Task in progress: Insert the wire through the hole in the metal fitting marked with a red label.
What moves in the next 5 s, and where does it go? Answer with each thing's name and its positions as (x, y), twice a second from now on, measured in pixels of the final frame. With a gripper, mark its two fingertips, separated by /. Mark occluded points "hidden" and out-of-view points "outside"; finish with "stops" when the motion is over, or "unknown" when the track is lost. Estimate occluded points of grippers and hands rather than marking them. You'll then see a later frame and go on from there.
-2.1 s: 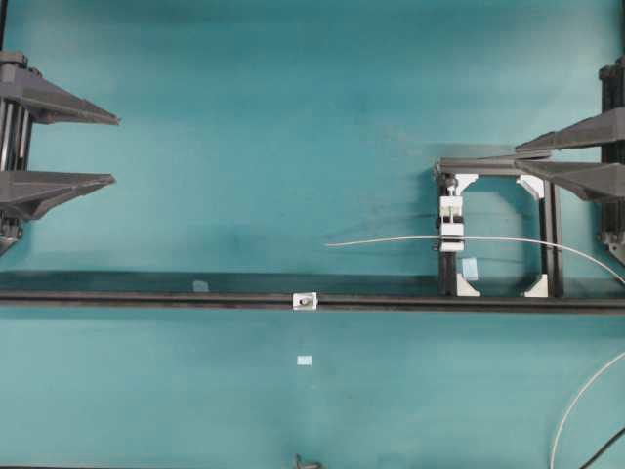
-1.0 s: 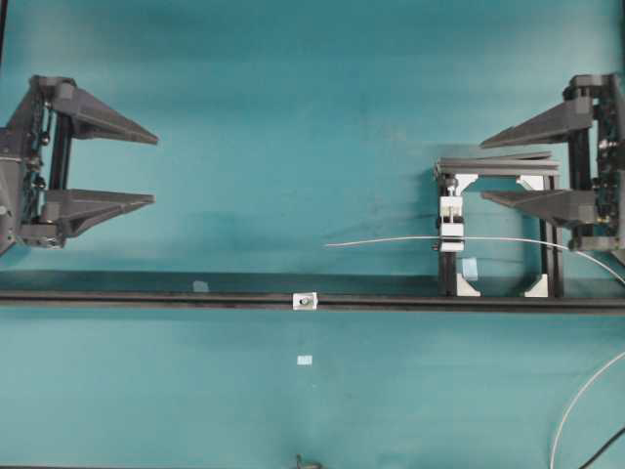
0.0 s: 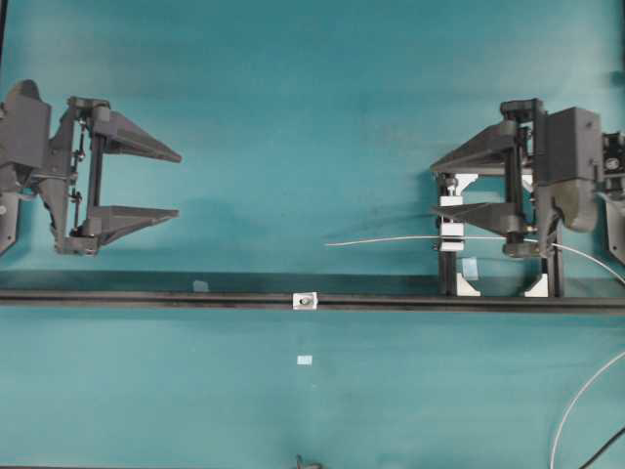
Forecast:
robot's left gripper: (181, 162)/(178, 218) (190, 174)/(188, 226) (197, 181)/(194, 233) (199, 181)/(196, 233) (199, 181)/(196, 233) (199, 181)/(196, 232) (199, 182)/(196, 233) (199, 182)/(196, 233) (199, 182)/(196, 233) (200, 181)/(197, 233) (208, 178)/(205, 231)
robot's right gripper: (441, 214)/(443, 163) (427, 228)/(429, 179) (406, 244)/(408, 196) (391, 252)/(393, 209) (384, 253)/(387, 213) (382, 254)/(387, 214) (387, 251)/(390, 220) (388, 237)/(389, 233) (385, 235)/(386, 234) (383, 232)/(384, 231) (395, 225)/(395, 224)

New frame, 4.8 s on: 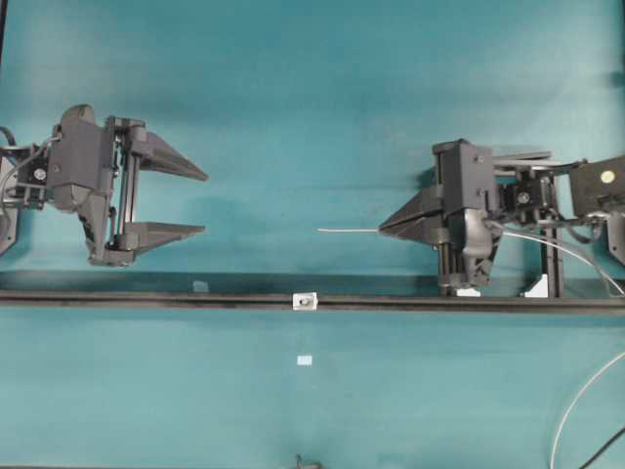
thin white wire: (482, 232) (488, 227) (488, 245) (485, 265) (484, 280) stops
robot's left gripper: (205, 180)/(202, 232) (207, 184)/(204, 236) (204, 224)/(194, 278) (212, 238)/(200, 290) (213, 245)/(200, 296) (211, 252)/(197, 303) (209, 252)/(196, 303) (209, 252)/(196, 303) (220, 260)/(209, 309) (242, 271)/(230, 319) (245, 272)/(233, 320)
robot's right gripper: (391, 228)/(391, 226) (403, 222)/(403, 221) (408, 247)/(408, 246) (399, 273)/(399, 271) (395, 288)/(395, 287) (398, 303)/(398, 301) (398, 300)/(398, 299) (397, 302)/(397, 300) (397, 302)/(397, 301) (395, 304)/(395, 303) (392, 303)/(392, 302)

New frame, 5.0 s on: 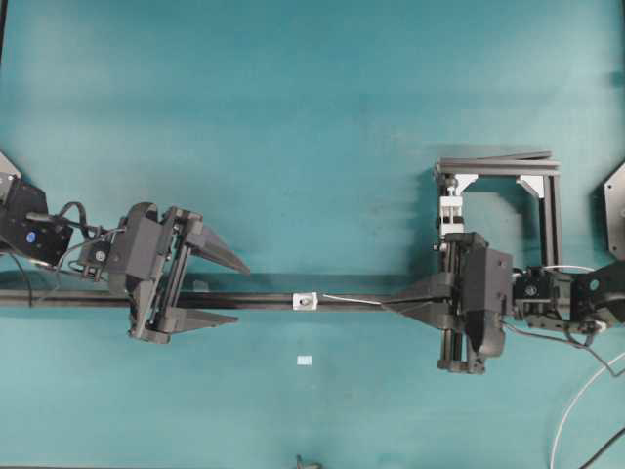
thin white wire: (484, 284) (483, 287) (481, 288) (481, 289) (480, 292) (479, 292) (478, 291) (475, 290) (471, 289) (466, 288) (463, 287)
robot's left gripper: (245, 272)/(233, 320) (246, 272)/(234, 320) (245, 272)/(233, 321) (246, 272)/(234, 320) (246, 271)/(234, 319) (246, 271)/(234, 319) (246, 271)/(235, 319) (248, 272)/(237, 318) (257, 271)/(247, 315) (263, 267)/(255, 311) (279, 272)/(272, 315)
robot's right gripper: (392, 303)/(392, 302) (389, 306)/(389, 305) (386, 306)/(386, 305) (385, 307)/(385, 306) (382, 310)/(382, 309) (382, 310)/(382, 309) (379, 308)/(379, 307) (370, 304)/(370, 303) (357, 303)/(358, 301) (345, 301)/(345, 300) (338, 299)/(338, 298)

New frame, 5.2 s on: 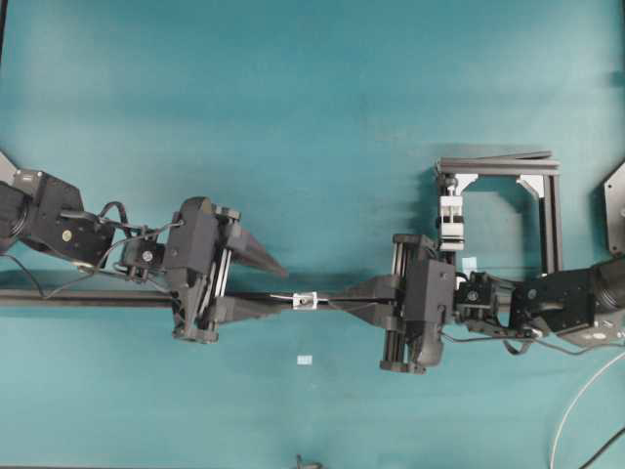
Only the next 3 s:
thin white wire: (463, 287) (462, 287) (462, 287) (461, 294) (449, 304) (435, 315) (426, 321)
robot's left gripper: (280, 286)/(278, 302) (276, 293)/(276, 293) (275, 293)/(275, 293) (273, 293)/(273, 293) (241, 291)/(241, 291) (197, 290)/(197, 290) (192, 283)/(192, 283)
robot's right gripper: (338, 299)/(338, 298) (338, 299)/(338, 298) (337, 300)/(337, 299) (334, 317)/(340, 285) (338, 335)/(348, 271) stops

